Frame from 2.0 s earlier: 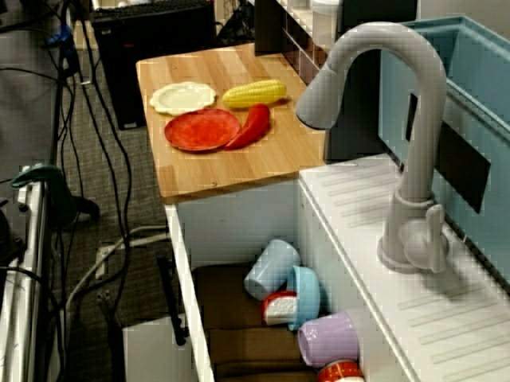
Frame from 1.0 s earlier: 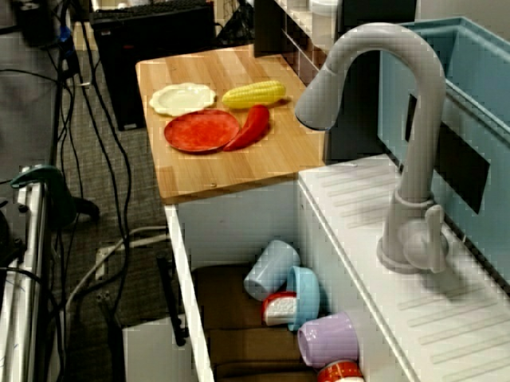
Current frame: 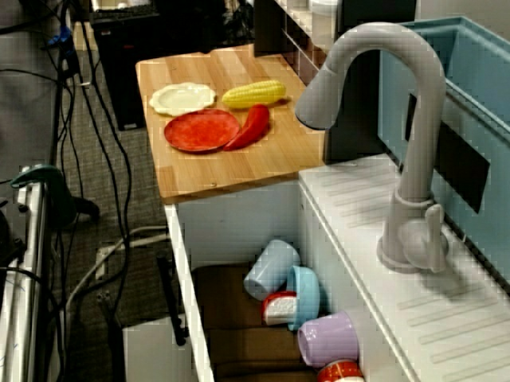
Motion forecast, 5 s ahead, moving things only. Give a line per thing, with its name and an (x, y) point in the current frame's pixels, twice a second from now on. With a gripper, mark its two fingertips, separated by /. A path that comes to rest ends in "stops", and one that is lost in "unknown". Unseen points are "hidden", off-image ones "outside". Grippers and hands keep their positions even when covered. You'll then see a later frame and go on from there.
black robot gripper: (181, 41)/(206, 53) (222, 43)/(248, 54) (231, 50)/(259, 60) (236, 75)/(264, 84) (232, 81)/(260, 90) (227, 83)/(254, 93) (224, 83)/(252, 91) (223, 82)/(251, 89) (227, 87)/(256, 93) (239, 102)/(268, 108) (248, 120)/(276, 130)

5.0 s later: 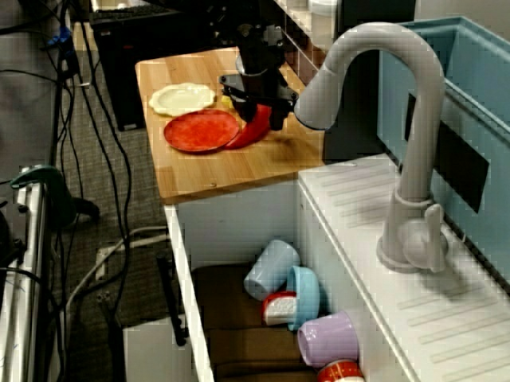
red chili pepper: (253, 127) (249, 127) (245, 126) (241, 125) (237, 123) (245, 95) (241, 84) (227, 70) (214, 61) (204, 58) (194, 56)
red plate: (202, 130) (198, 129) (195, 129) (192, 128) (190, 128) stops
black robot gripper: (248, 120)/(276, 130) (243, 121)/(268, 130) (239, 121)/(261, 131) (234, 122)/(254, 131) (231, 119)/(251, 129) (236, 95)/(256, 103) (233, 85)/(253, 92) (221, 70)/(237, 79) (209, 60)/(224, 69) (200, 55)/(213, 66) (190, 53)/(202, 64)

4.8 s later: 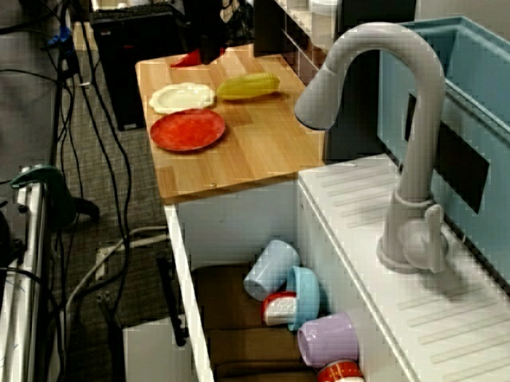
red chili pepper: (198, 56) (189, 57) (179, 62) (172, 72) (174, 85) (169, 94) stops
black robot gripper: (194, 53)/(206, 64) (184, 54)/(196, 65) (174, 59)/(186, 69) (165, 70)/(179, 80) (167, 82)/(182, 93) (160, 92)/(177, 104) (154, 89)/(178, 103) (164, 76)/(190, 90) (180, 64)/(204, 78) (195, 61)/(217, 75) (210, 64)/(229, 77)

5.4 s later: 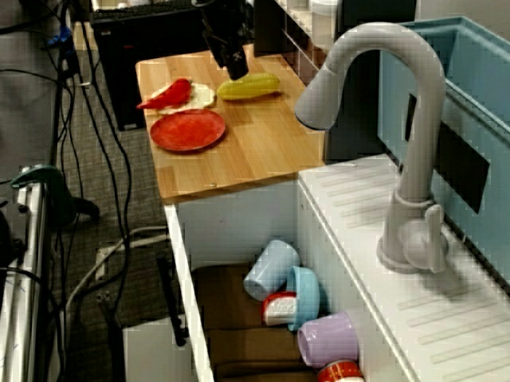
yellow corn cob: (248, 86) (248, 86) (248, 86) (248, 86) (248, 86) (245, 87) (241, 86) (236, 66) (222, 51) (205, 44) (184, 48)
black robot gripper: (222, 67)/(238, 79) (227, 73)/(246, 85) (237, 72)/(256, 86) (238, 73)/(258, 86) (239, 73)/(259, 88) (236, 79)/(254, 94) (231, 79)/(250, 94) (225, 58)/(244, 73) (210, 43)/(229, 58) (192, 35)/(211, 50) (171, 39)/(189, 55)

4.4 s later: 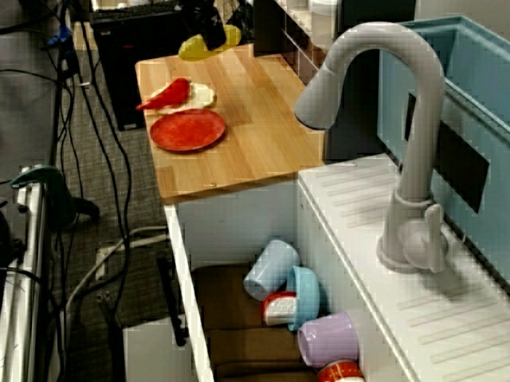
yellow corn cob: (210, 43) (188, 47) (167, 51) (174, 69) (182, 88) (187, 104) (187, 111) (186, 118) (186, 122) stops
black robot gripper: (197, 34)/(216, 49) (175, 38)/(194, 54) (153, 42)/(171, 58) (161, 61)/(179, 77) (168, 80)/(187, 97) (175, 95)/(194, 112) (178, 92)/(197, 109) (181, 90)/(201, 106) (186, 84)/(207, 99) (195, 73)/(217, 86) (201, 66)/(224, 78)

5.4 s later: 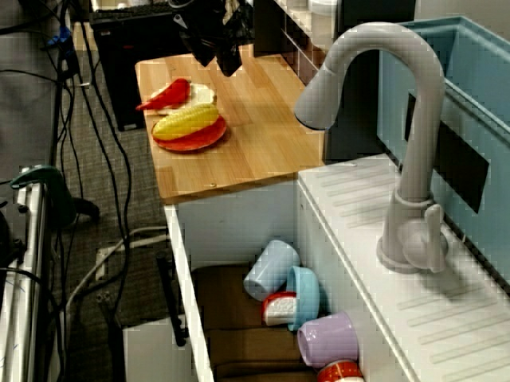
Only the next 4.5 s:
black robot gripper: (204, 65)/(229, 76) (209, 44)/(233, 55) (212, 29)/(237, 41) (213, 11)/(239, 23) outside outside outside outside outside outside

